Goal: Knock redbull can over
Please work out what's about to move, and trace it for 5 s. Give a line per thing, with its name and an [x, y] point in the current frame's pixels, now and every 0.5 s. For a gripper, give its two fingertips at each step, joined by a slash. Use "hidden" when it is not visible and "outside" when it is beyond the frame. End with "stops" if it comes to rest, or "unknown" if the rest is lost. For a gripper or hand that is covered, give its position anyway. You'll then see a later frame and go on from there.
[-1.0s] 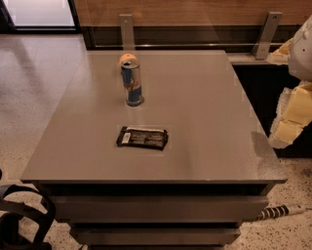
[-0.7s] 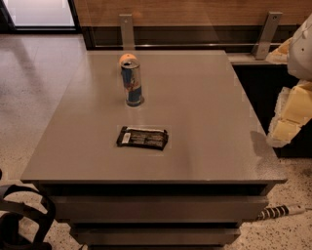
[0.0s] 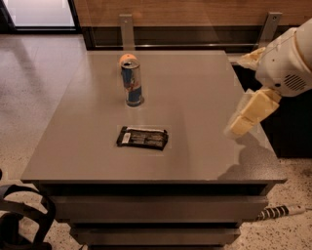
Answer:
robot gripper with yellow fingers: [227, 133]/[238, 61] [189, 114]/[212, 51] [161, 90]/[196, 36] [154, 86]/[189, 36] [145, 83]/[177, 40] [139, 85]/[169, 45] [133, 89]/[162, 51] [128, 92]/[157, 55] [125, 94]/[155, 59] [122, 94]/[147, 63] [120, 89]/[135, 70]

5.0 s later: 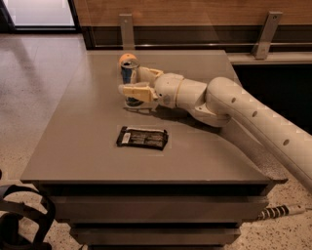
blue and silver Red Bull can: [132, 83] [133, 81] [132, 83] [132, 82] [136, 82] [146, 83] [155, 80] [160, 78] [161, 82] [154, 89] [144, 96]
robot gripper with yellow fingers: [120, 89]/[135, 70] [123, 85]/[134, 73] [122, 85]/[133, 73] [123, 85]/[134, 73] [127, 84]/[136, 72] [136, 87]/[146, 73] [145, 86]/[153, 72] [150, 85]/[157, 71] [151, 89]/[157, 75] [145, 97]/[151, 83] [136, 104]/[142, 89]

